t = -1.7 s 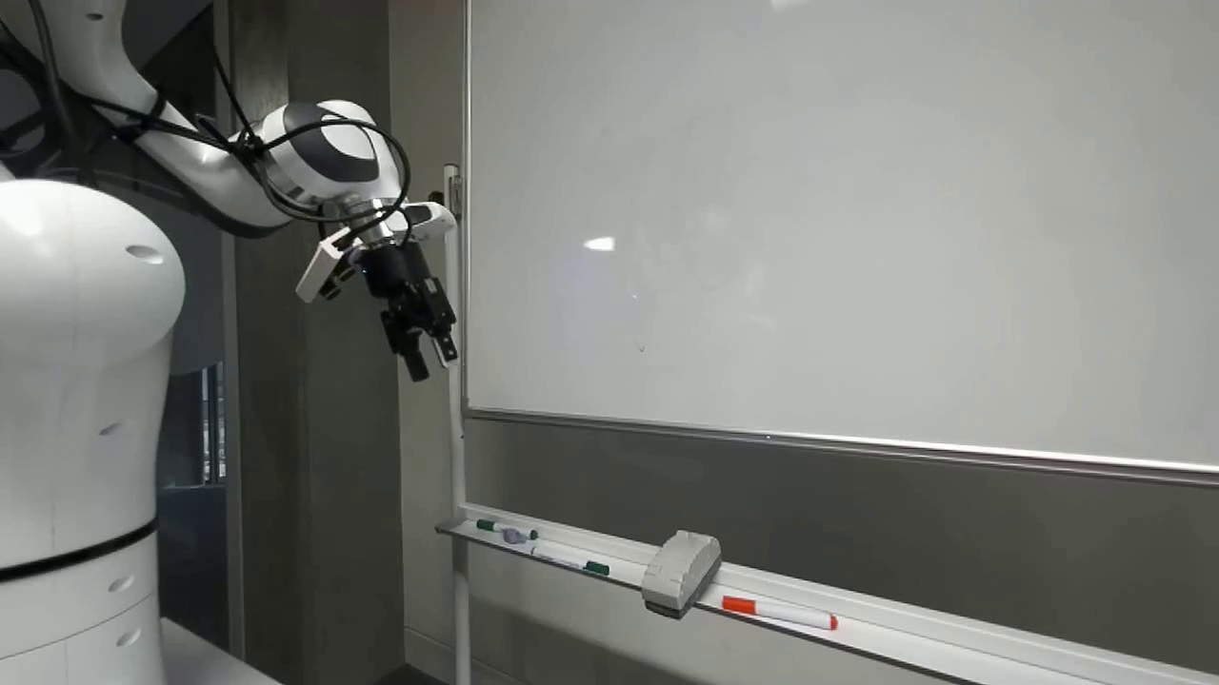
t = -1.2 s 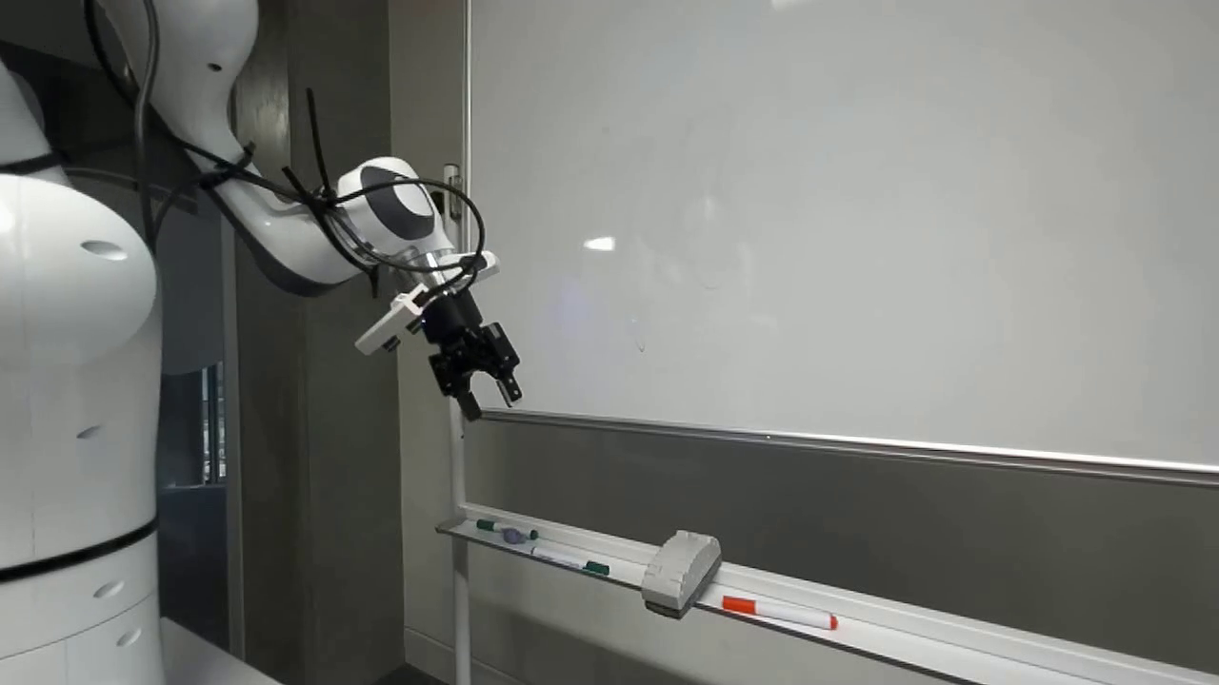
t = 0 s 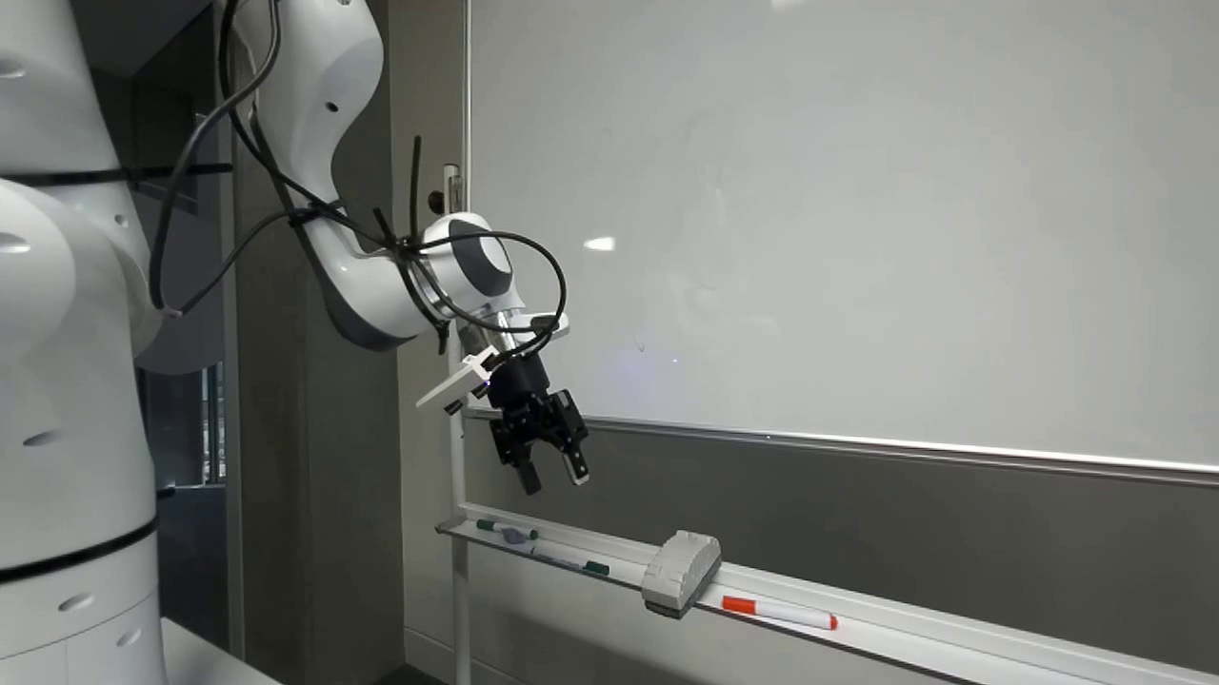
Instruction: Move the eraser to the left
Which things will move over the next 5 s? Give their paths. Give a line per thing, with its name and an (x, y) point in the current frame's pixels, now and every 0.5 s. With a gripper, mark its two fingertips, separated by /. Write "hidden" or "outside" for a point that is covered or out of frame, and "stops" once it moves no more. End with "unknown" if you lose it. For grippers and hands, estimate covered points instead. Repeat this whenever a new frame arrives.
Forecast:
grey whiteboard eraser: (680, 573) (680, 573) (680, 573) (680, 573) (680, 573) (680, 573) (680, 573) (678, 575) (678, 575) (650, 572) (621, 559)
gripper: (583, 483)/(538, 492) (624, 545)/(574, 543) (679, 554)/(625, 547) (697, 527)/(646, 520) (690, 541)/(639, 530) (692, 552)/(640, 541) (702, 564)/(650, 552) (692, 581)/(653, 570) (690, 582)/(656, 574) (679, 576)/(646, 567) (625, 576)/(593, 566)

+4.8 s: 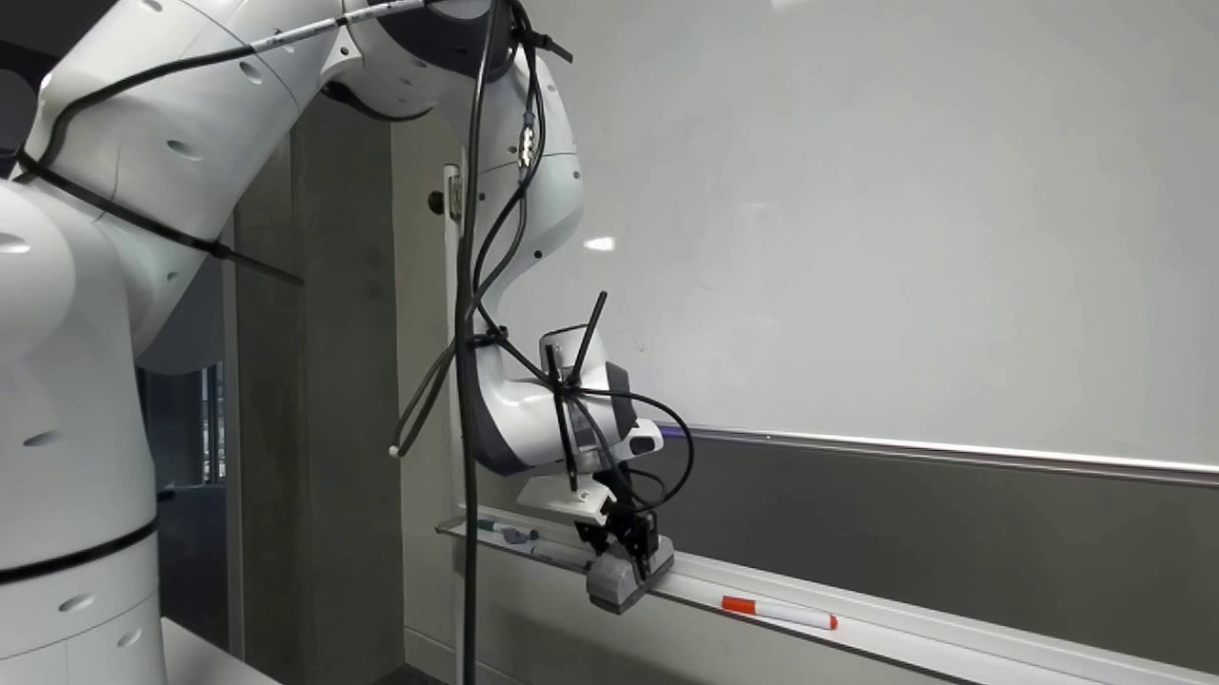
grey whiteboard eraser: (630, 571) (607, 542) (591, 509) (551, 498) (523, 515) (531, 518) stops
gripper: (641, 579)/(608, 569) (619, 549)/(587, 542) (604, 516)/(572, 512) (565, 505)/(536, 499) (535, 520)/(509, 513) (541, 527)/(518, 518) (541, 524)/(519, 515) (537, 527)/(515, 519) (543, 526)/(520, 518) (546, 525)/(517, 516) (547, 524)/(512, 513)

